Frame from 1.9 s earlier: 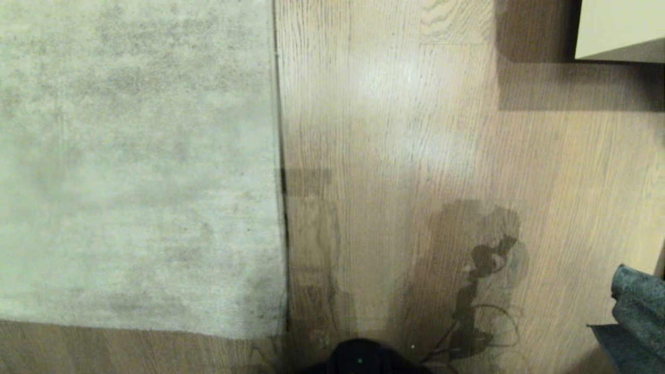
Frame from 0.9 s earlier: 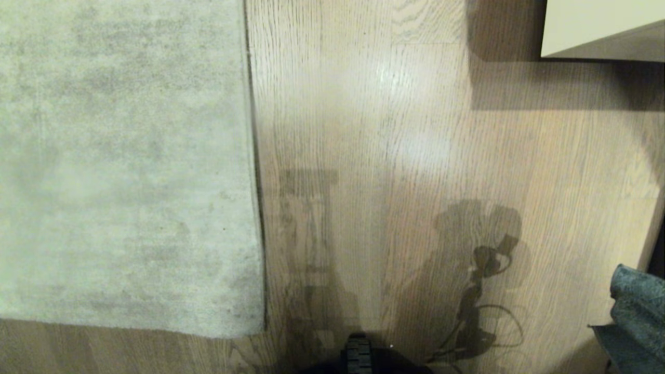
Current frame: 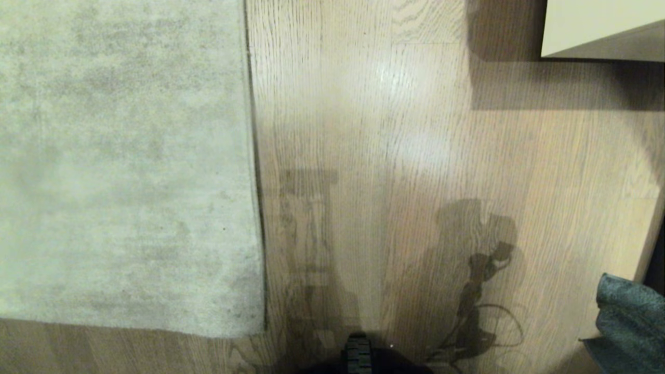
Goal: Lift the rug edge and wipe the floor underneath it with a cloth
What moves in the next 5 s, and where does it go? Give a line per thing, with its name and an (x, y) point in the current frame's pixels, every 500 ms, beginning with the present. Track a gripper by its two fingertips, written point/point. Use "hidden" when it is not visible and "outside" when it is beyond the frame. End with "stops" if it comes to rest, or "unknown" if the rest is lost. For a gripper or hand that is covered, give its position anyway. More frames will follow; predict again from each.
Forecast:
dark grey cloth: (629, 330) (610, 318) (594, 289) (580, 249) (586, 223) (588, 221) (582, 220) (574, 218) (571, 205) (569, 187) (565, 181)
robot's right gripper: outside outside (622, 311)/(627, 311) (603, 260)/(607, 260) (611, 235)/(616, 236) (620, 234)/(624, 234) (601, 231)/(639, 239) (591, 229)/(649, 241) (592, 225)/(659, 239) (606, 195)/outside (626, 174)/outside

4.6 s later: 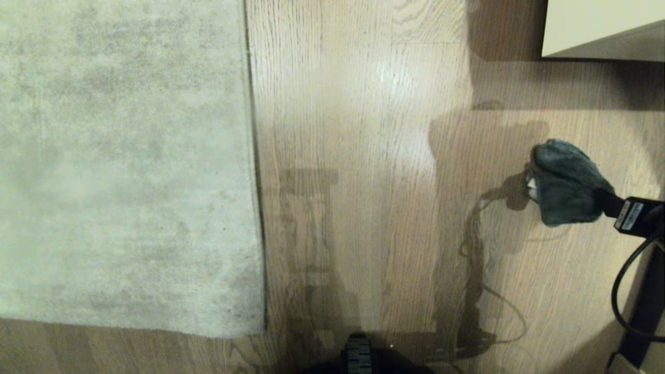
robot's right gripper: (610, 192)/outside (631, 169)/outside (656, 140)/outside (656, 148)/outside (664, 179)/outside (657, 267)/outside outside outside outside outside outside

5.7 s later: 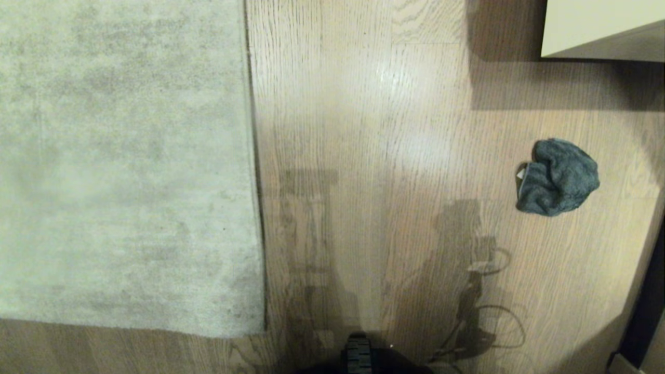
dark grey cloth: (557, 178) (557, 178) (557, 178) (557, 178) (557, 178) (539, 187) (522, 198) (507, 212) (495, 224) (486, 236) (479, 250)

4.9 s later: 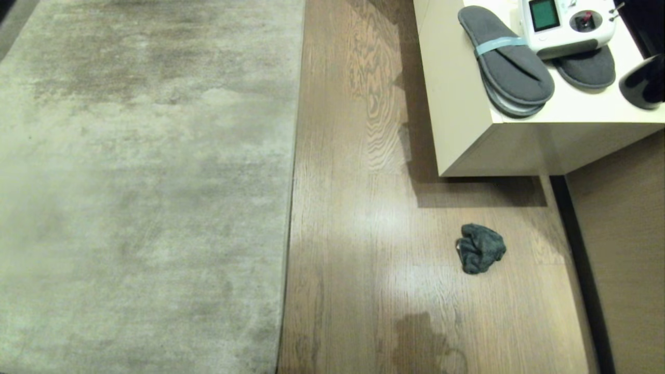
dark grey cloth: (480, 248) (474, 262) (470, 276) (467, 291) (464, 306) (462, 322) (461, 332) stops

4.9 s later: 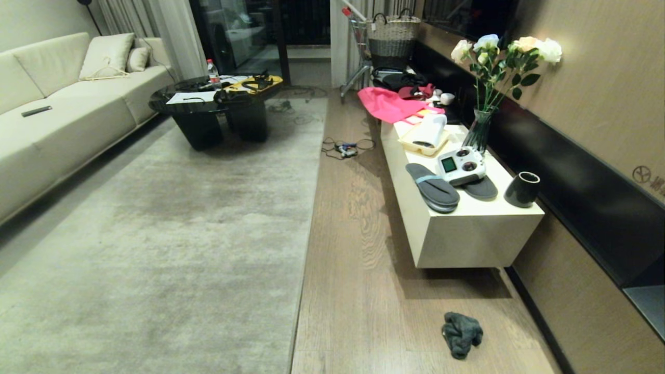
dark grey cloth: (462, 335) (462, 335) (460, 339) (455, 345) (451, 351) (447, 357) (442, 363) stops

